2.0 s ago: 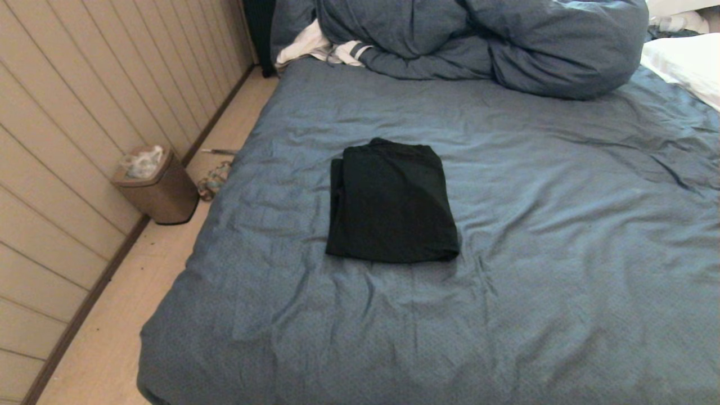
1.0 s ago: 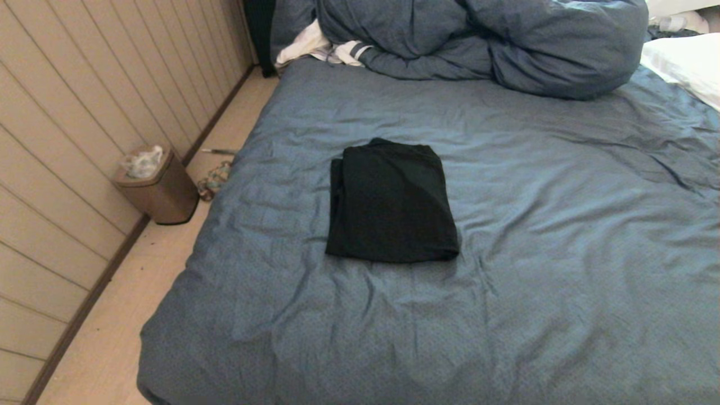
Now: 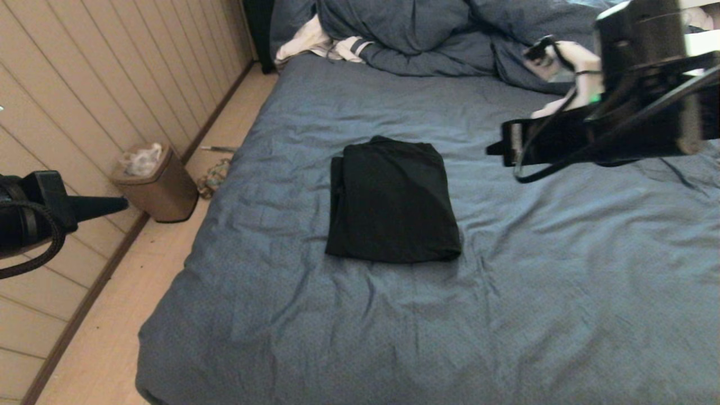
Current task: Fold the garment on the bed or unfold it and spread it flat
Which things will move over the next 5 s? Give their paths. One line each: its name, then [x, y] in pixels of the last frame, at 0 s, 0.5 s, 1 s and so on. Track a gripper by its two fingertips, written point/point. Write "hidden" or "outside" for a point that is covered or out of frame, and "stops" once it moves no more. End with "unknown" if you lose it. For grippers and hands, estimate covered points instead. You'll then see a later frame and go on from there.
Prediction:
robot's left gripper: [123, 203]/[124, 203] [153, 219]/[154, 219] [165, 223]/[165, 223] [171, 224]/[171, 223] [171, 224]/[172, 224] [175, 223]/[176, 222] [181, 225]/[181, 224] [178, 226]/[179, 226] [180, 232]/[180, 232] [182, 236]/[183, 236] [184, 237]/[185, 237]
robot's right gripper: [484, 150]/[485, 150] [368, 214]/[370, 213] [325, 238]/[354, 221] [322, 246]/[352, 226] [340, 223]/[343, 221] [372, 199]/[375, 198] [375, 204]/[377, 202] [338, 219]/[361, 208] [324, 242]/[362, 221] [325, 256]/[353, 238] [341, 245]/[342, 244]

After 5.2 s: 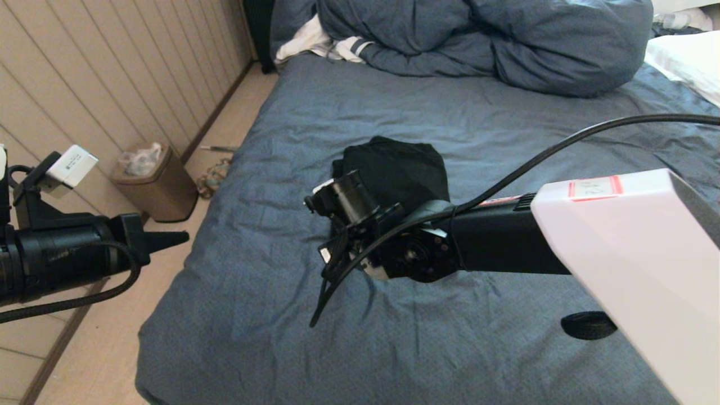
black T-shirt with moon print: [394, 202] [394, 200] [396, 201] [398, 201] [398, 201] [398, 201] [398, 201] [398, 201] [398, 201] [405, 201] [415, 201]
robot's left gripper: [184, 236]/[185, 236] [183, 233]/[184, 233] [189, 230]/[190, 229] [193, 234]/[194, 234] [198, 236]/[198, 236] [187, 231]/[188, 231] [190, 234]/[191, 234] [194, 230]/[195, 230] [200, 233]/[200, 233] [203, 235]/[204, 235] [207, 238]/[208, 238]
robot's right gripper: [341, 239]/[342, 238] [373, 189]/[375, 188] [468, 163]/[470, 163] [545, 192]/[547, 192] [542, 185]/[543, 185] [498, 197]/[500, 197] [467, 197]/[469, 198] [453, 193]/[473, 195] [440, 192]/[474, 197] [459, 193]/[460, 193] [510, 175]/[511, 176]

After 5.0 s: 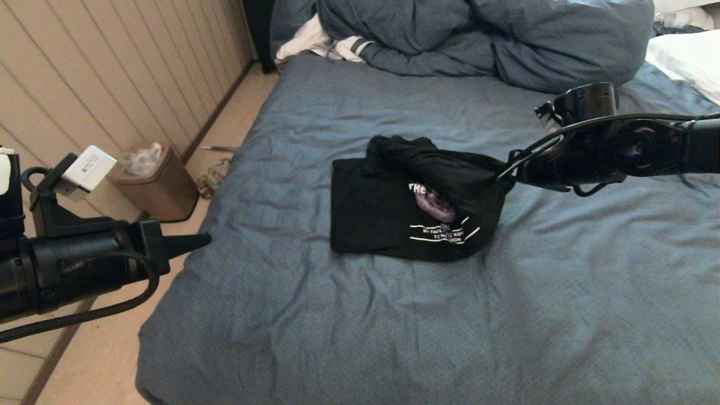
black T-shirt with moon print: [415, 201] [434, 202] [445, 202] [451, 202] [454, 205] [454, 206] [454, 206] [454, 206] [455, 206] [459, 204] [462, 202]
robot's left gripper: [207, 238]/[208, 238] [205, 249]/[206, 249] [204, 254]/[205, 254] [206, 256]/[206, 256] [205, 259]/[206, 258] [204, 249]/[205, 249] [217, 212]/[218, 212] [257, 202]/[257, 202] [270, 212]/[271, 212] [276, 215]/[277, 215] [279, 217]/[280, 217]
robot's right gripper: [510, 175]/[511, 176] [558, 206]/[559, 206] [577, 224]/[578, 225] [595, 233]/[597, 234] [598, 251]/[601, 251] [594, 212]/[631, 222] [577, 152]/[625, 164] [504, 150]/[546, 159] [492, 166]/[514, 171] [519, 153]/[523, 154] [529, 152]/[533, 153]

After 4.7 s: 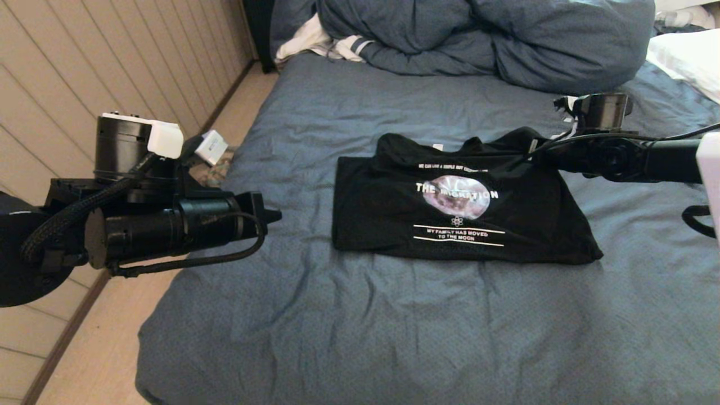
robot's left gripper: [278, 215]/[279, 215] [278, 217]/[279, 217] [277, 206]/[278, 206] [266, 216]/[267, 215] [306, 220]/[307, 220] [350, 229]/[373, 226] [335, 243]/[373, 242] [332, 237]/[374, 236] [353, 234]/[359, 234] stops
robot's right gripper: [528, 149]/[531, 150] [525, 155]/[533, 156] [525, 142]/[556, 147] [568, 169]/[569, 169] [590, 217]/[592, 217] [585, 219]/[614, 226] [579, 215]/[625, 226] [571, 216]/[621, 228] [568, 227]/[619, 241] [558, 243]/[594, 252] [575, 257]/[576, 258]

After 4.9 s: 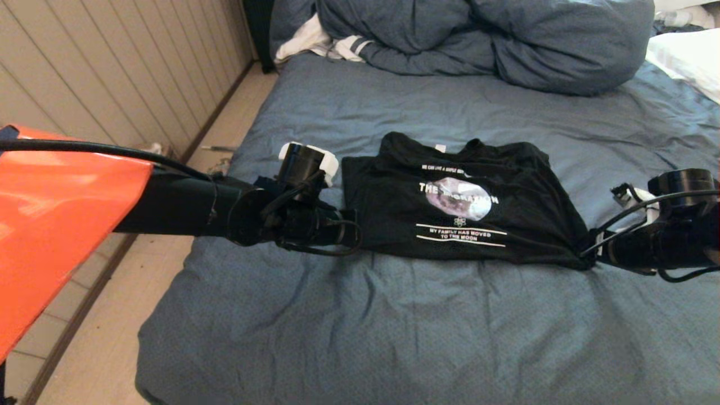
black T-shirt with moon print: [462, 202] [461, 225] [460, 247] [459, 268] [457, 278] stops
robot's left gripper: [355, 233]/[355, 233] [353, 238]/[354, 238] [326, 270]/[327, 270] [307, 318]/[308, 318] [293, 326]/[314, 330] [277, 267]/[321, 268] [308, 187]/[311, 186] [319, 190]/[320, 189] [332, 187]/[333, 187] [350, 187]/[351, 187] [365, 190]/[366, 190]
robot's right gripper: [574, 256]/[577, 257] [582, 256]/[584, 257] [617, 284]/[619, 284] [631, 330]/[633, 331] [615, 332]/[640, 338] [612, 274]/[647, 283] [564, 203]/[565, 203] [513, 195]/[515, 196] [494, 198]/[495, 198] stops

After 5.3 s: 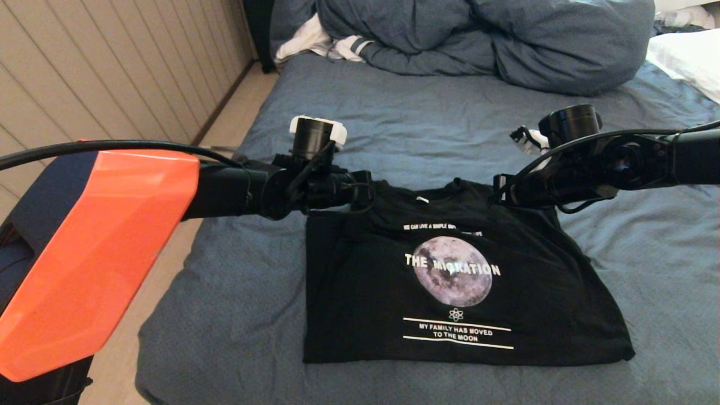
robot's left gripper: [359, 190]/[373, 188] [352, 197]/[384, 193] [359, 196]/[379, 194] [372, 191]/[372, 191] [375, 211]/[376, 211] [374, 245]/[375, 245] [380, 247]/[381, 247] [383, 252]/[384, 252] [382, 251]/[383, 251] [376, 247]/[377, 247] [342, 283]/[343, 283]
robot's right gripper: [489, 199]/[490, 199] [489, 201]/[490, 202] [487, 205]/[488, 205] [492, 206]/[493, 206] [506, 200]/[508, 200] [516, 194]/[518, 195] [495, 203]/[522, 206] [482, 207]/[519, 210] [502, 211]/[508, 211] [518, 208]/[519, 208] [560, 248]/[562, 249]

